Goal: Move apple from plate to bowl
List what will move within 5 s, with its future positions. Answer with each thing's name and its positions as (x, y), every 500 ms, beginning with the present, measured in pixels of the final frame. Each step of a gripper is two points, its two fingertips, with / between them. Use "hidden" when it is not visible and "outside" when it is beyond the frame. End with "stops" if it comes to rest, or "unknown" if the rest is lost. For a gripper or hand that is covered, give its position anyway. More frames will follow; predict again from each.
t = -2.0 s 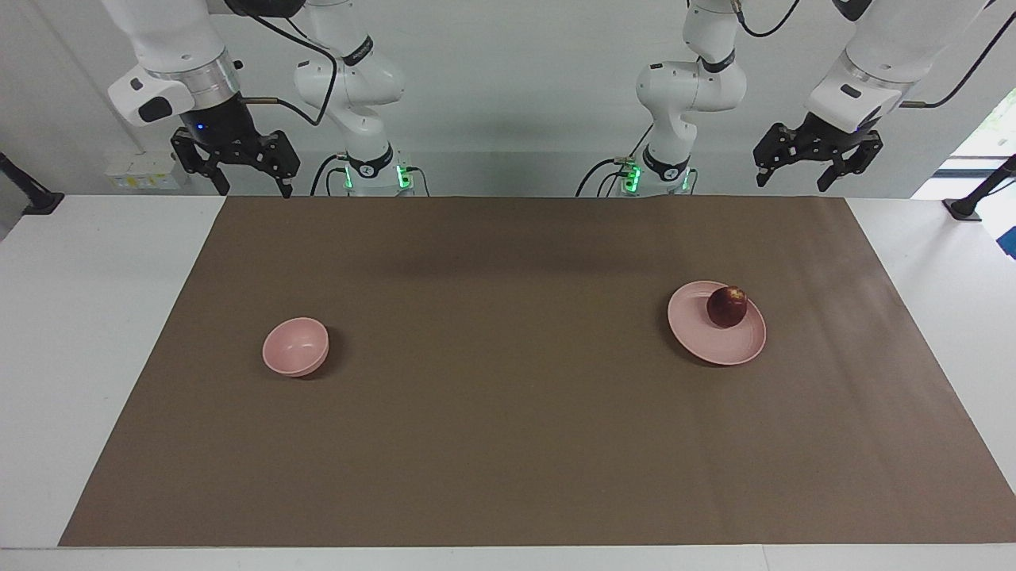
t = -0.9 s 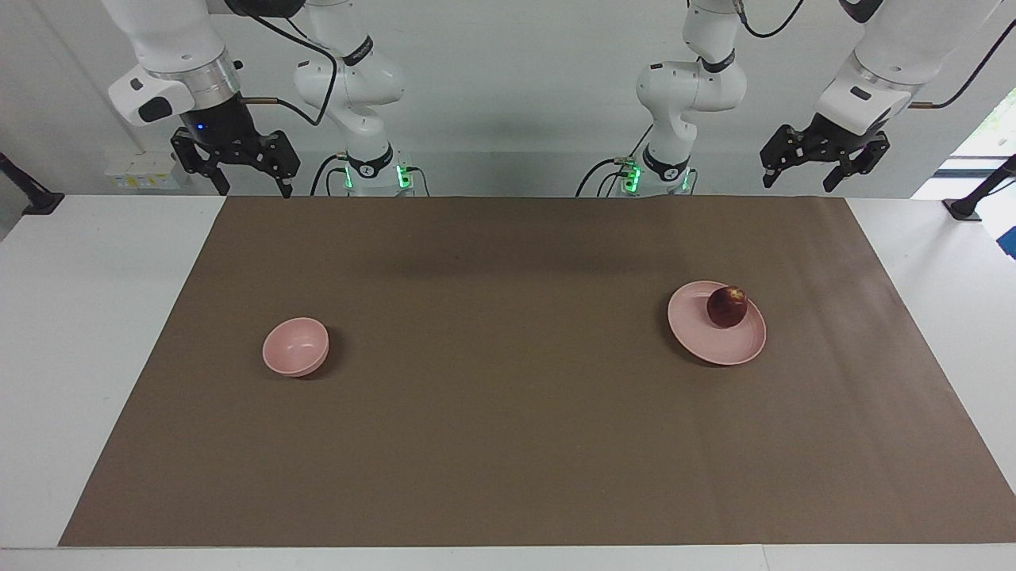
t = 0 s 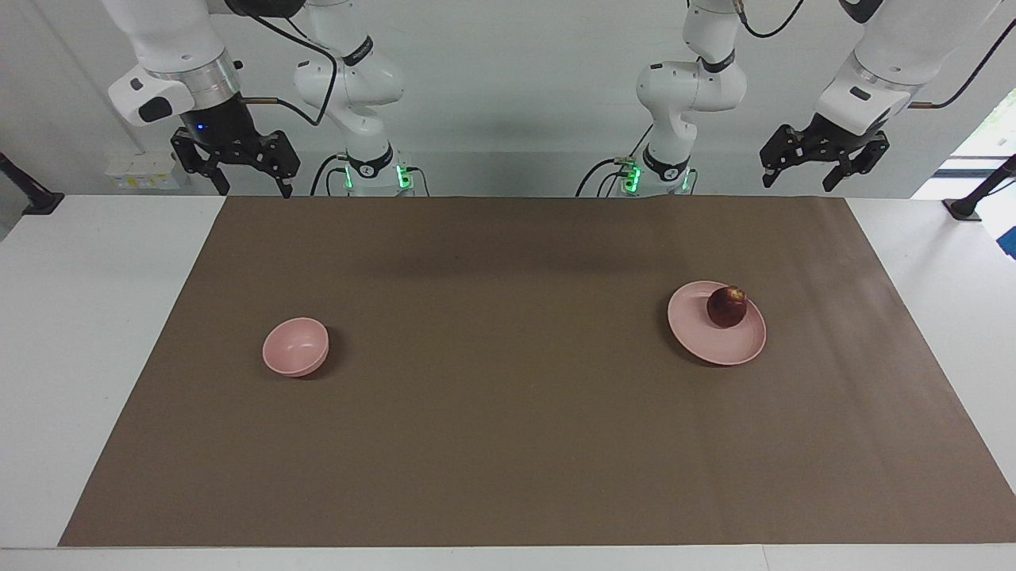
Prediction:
robot's left gripper: (770, 183)/(826, 186) (770, 183)/(826, 186) (770, 187)/(826, 190) (763, 211)/(816, 214) (750, 244)/(801, 247) (743, 266)/(792, 269) (749, 282)/(797, 285) (714, 307)/(757, 311) (708, 312)/(746, 316) (711, 313)/(744, 317) (692, 307)/(725, 310)

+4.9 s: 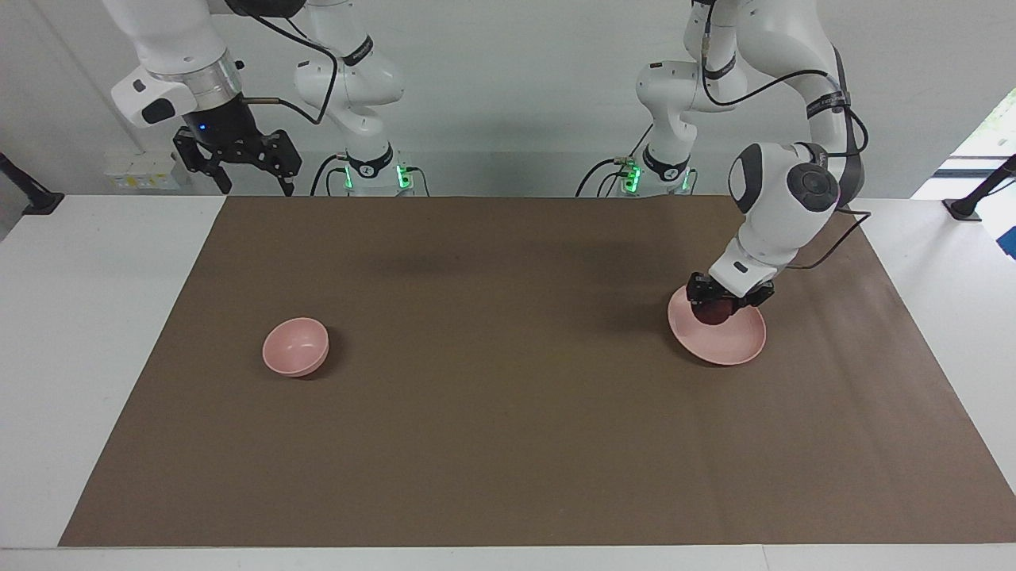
dark red apple: (713, 305) (706, 290) (667, 266) (627, 239) (592, 204) (540, 174) (494, 182) (477, 181) (463, 178) (461, 178) (444, 187)
robot's left gripper: (696, 310)/(729, 312) (686, 287)/(720, 291) (654, 273)/(686, 274) (606, 238)/(633, 234) (567, 205)/(589, 197) (532, 187)/(550, 172) (477, 198)/(492, 172) (463, 199)/(477, 171) (454, 193)/(468, 165) (453, 194)/(468, 165) (457, 204)/(478, 168)
robot's right gripper: (230, 189)/(288, 191) (244, 192)/(300, 192) (311, 228)/(356, 219) (370, 230)/(406, 216) (407, 213)/(430, 196) (439, 192)/(453, 172) (465, 191)/(482, 170) (462, 185)/(480, 163) (463, 184)/(479, 164) (462, 184)/(479, 167) (439, 191)/(458, 176)

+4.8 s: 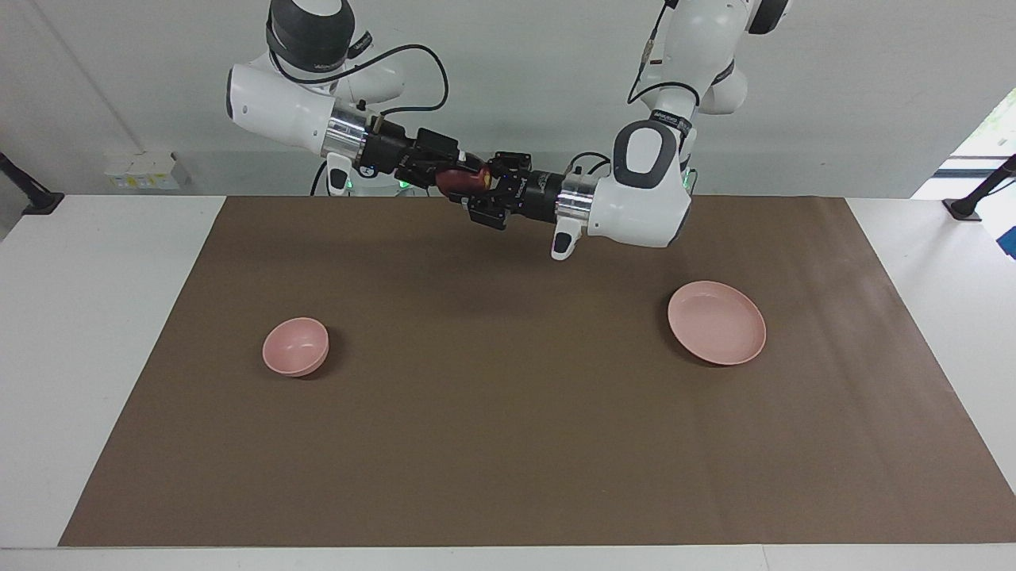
dark red apple: (460, 179) (409, 204) (351, 251) (308, 289) (292, 314) (290, 337) (291, 341) (291, 344) stops
robot's left gripper: (452, 195)/(468, 165) (474, 219)/(496, 185) (522, 249)/(551, 227) (590, 264)/(630, 256) (662, 264)/(707, 263) (687, 267)/(733, 266) (717, 262)/(766, 268) (739, 250)/(793, 256) (768, 210)/(825, 216) (762, 200)/(817, 206) (759, 195)/(813, 200)
robot's right gripper: (455, 186)/(474, 169) (398, 213)/(423, 202) (318, 260)/(356, 255) (271, 307)/(317, 303) (254, 329)/(302, 325) (268, 339)/(314, 336) (266, 344)/(311, 341) (270, 347)/(314, 344) (269, 349)/(315, 346) (263, 348)/(312, 346) (263, 304)/(316, 306)

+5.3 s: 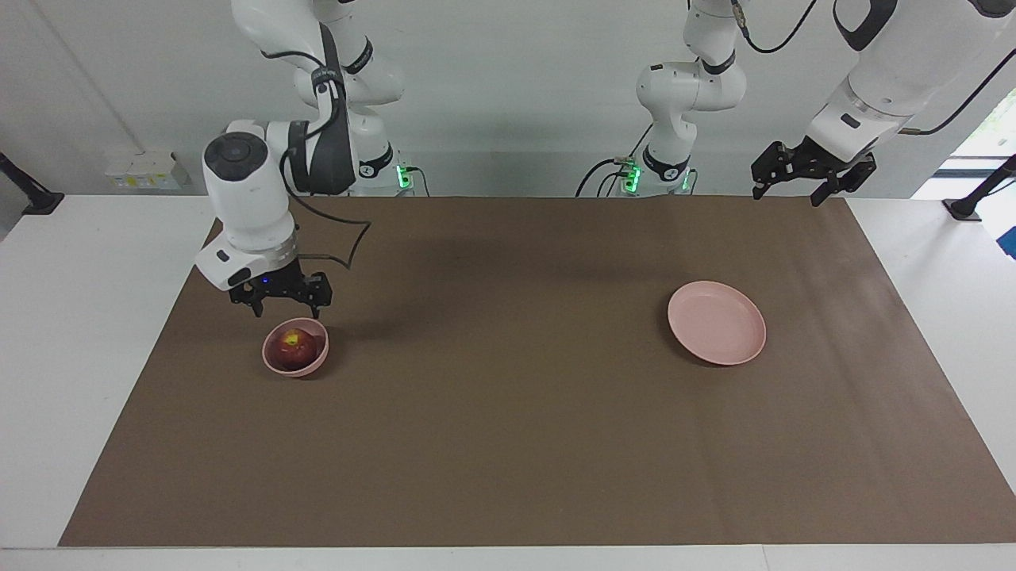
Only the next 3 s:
robot's right gripper: (261, 248)/(315, 248) (245, 178)/(303, 177) (239, 180)/(297, 177) stops

